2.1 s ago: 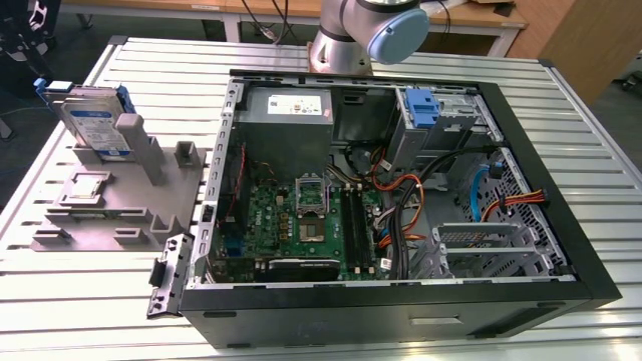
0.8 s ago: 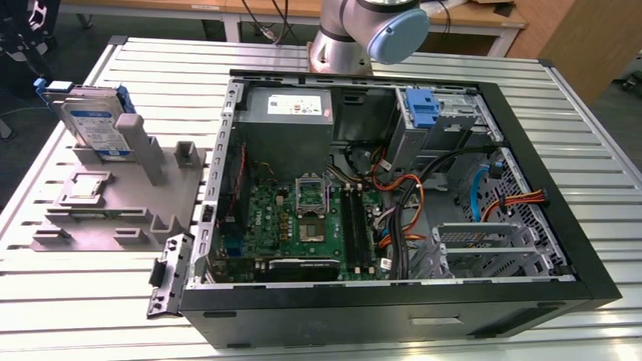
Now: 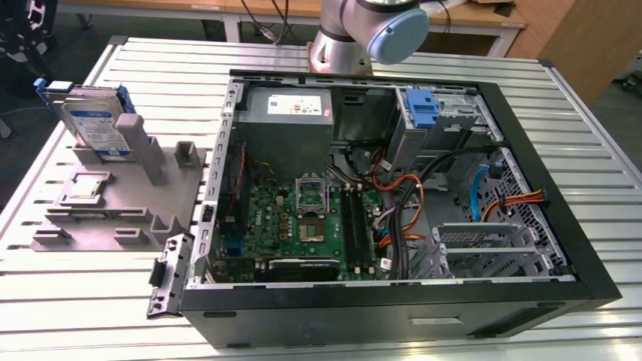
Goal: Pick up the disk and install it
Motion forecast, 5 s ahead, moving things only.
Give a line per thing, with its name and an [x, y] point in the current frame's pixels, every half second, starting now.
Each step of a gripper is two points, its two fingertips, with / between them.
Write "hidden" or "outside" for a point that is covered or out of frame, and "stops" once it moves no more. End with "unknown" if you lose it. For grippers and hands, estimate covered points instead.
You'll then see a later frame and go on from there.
gripper: [41, 73]/[41, 73] [42, 73]/[41, 73] [44, 71]/[44, 71] [45, 72]/[45, 72] [47, 72]/[44, 74] [54, 70]/[39, 81] [59, 70]/[39, 86] [61, 73]/[42, 89] stops

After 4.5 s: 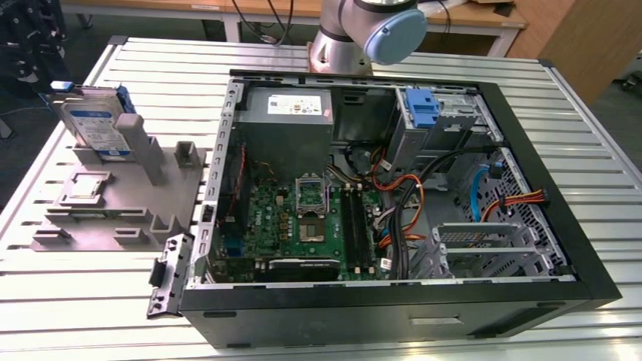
gripper: [62, 76]/[45, 93] [62, 76]/[45, 93] [62, 76]/[45, 93] [63, 78]/[47, 95] [63, 79]/[49, 96] [63, 80]/[49, 97] [63, 81]/[49, 98] [63, 84]/[51, 101] [66, 88]/[55, 105] stops

